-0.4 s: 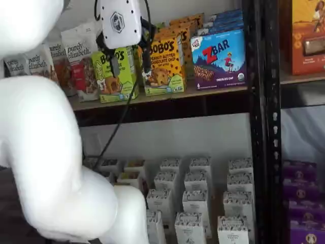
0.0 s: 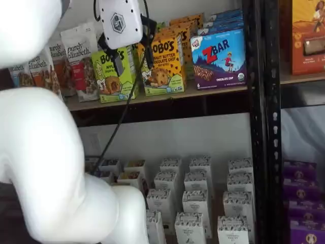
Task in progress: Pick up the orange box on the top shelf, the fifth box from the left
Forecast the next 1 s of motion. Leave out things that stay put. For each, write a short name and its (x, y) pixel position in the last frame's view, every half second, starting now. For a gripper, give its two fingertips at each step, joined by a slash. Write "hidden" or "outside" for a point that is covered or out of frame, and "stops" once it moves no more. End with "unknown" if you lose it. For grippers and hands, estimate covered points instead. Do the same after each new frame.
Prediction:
gripper: (123, 72)/(151, 66) (127, 72)/(154, 64) (134, 64)/(159, 54)

